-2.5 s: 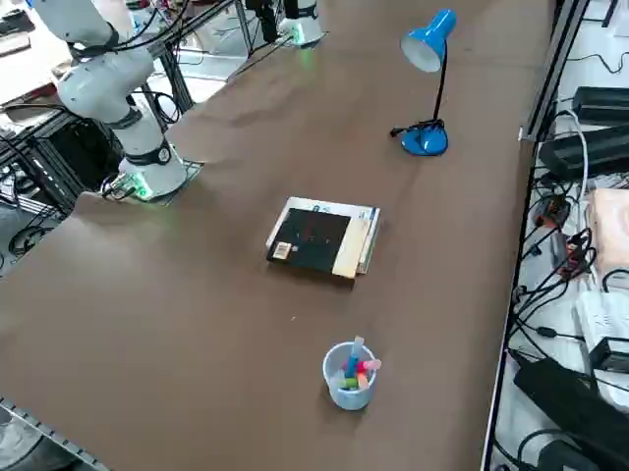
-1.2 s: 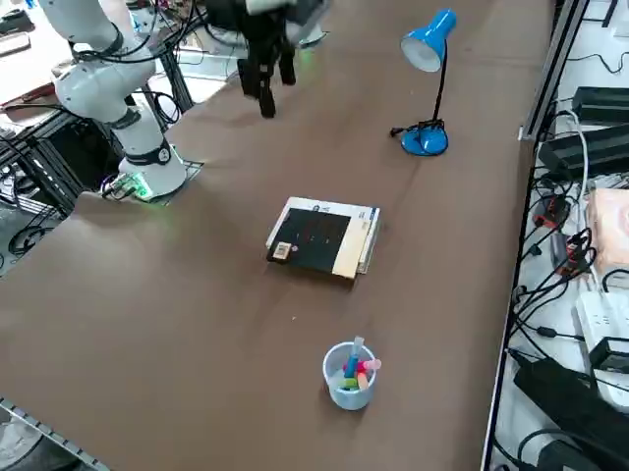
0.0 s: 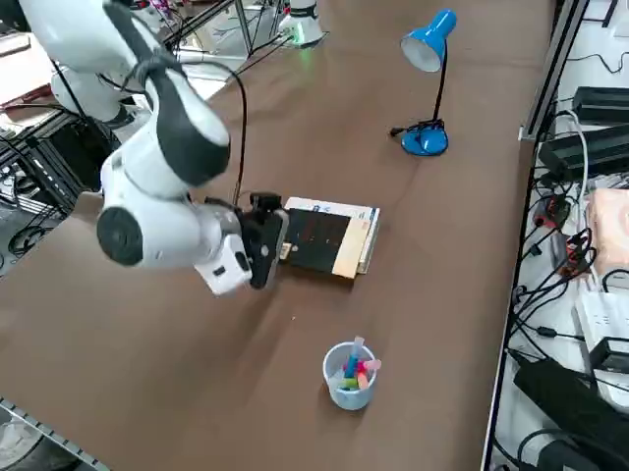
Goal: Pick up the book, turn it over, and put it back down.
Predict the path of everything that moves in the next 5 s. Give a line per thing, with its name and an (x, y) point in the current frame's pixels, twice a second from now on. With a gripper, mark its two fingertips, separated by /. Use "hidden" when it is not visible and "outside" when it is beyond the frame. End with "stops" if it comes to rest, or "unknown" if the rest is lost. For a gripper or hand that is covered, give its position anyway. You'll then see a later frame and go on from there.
black book with beige band: (320, 242) (320, 242) (320, 242) (320, 242) (320, 241) (320, 240) (320, 237) (319, 233) (311, 229) (304, 225) (300, 217)
gripper: (276, 253)/(288, 213) (282, 276)/(290, 243) (292, 287)/(300, 258) (303, 282)/(309, 254) (311, 272)/(316, 244) (313, 269)/(318, 244) (314, 263)/(317, 245) (314, 254)/(314, 250) (311, 253)/(311, 249) (302, 232)/(303, 226) (305, 206)/(306, 201)

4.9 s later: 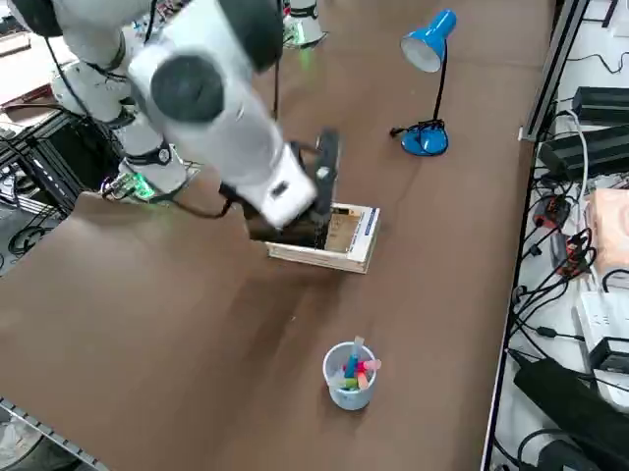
black book with beige band: (299, 223) (304, 202) (309, 187) (313, 178) (322, 180) (332, 179) (336, 184) (336, 193) (334, 200) (331, 207) (328, 214)
gripper: (304, 212)/(304, 207) (316, 178)/(317, 174) (329, 163)/(329, 161) (332, 153)/(332, 154) (339, 155)/(339, 157) (348, 147)/(348, 150) (348, 157)/(348, 160) (344, 165)/(344, 168) (340, 176)/(340, 179) (337, 183)/(338, 186) (337, 188)/(337, 190)

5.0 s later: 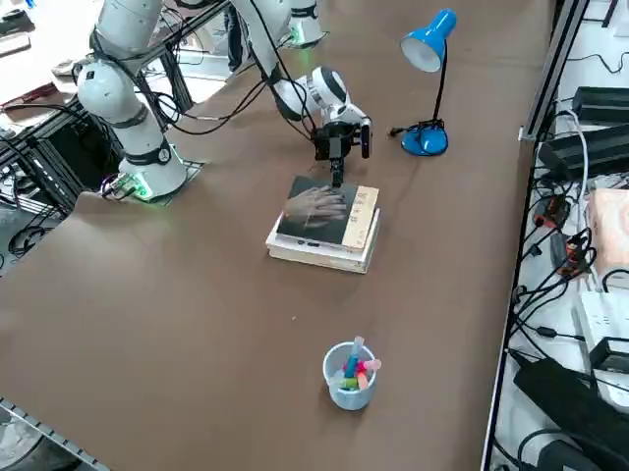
gripper: (337, 188)/(337, 190) (336, 191)/(336, 194) (335, 193)/(335, 196) (335, 191)/(336, 199) (334, 180)/(337, 202) (336, 179)/(339, 201) (338, 179)/(343, 199) (333, 182)/(341, 198) (329, 187)/(337, 200) (327, 191)/(335, 202) (325, 193)/(335, 205)

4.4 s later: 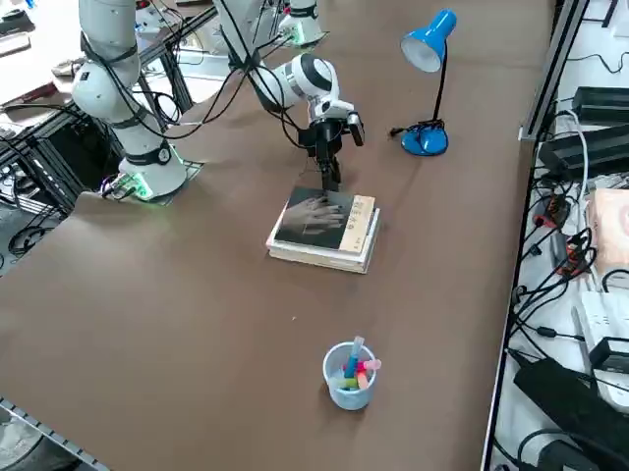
gripper: (328, 190)/(336, 201) (325, 193)/(334, 204) (325, 193)/(336, 203) (327, 192)/(341, 200) (333, 190)/(349, 194) (336, 176)/(353, 178) (343, 156)/(357, 153) (339, 136)/(353, 127) (332, 105)/(344, 88) (315, 63)/(329, 43) (290, 47)/(307, 27)

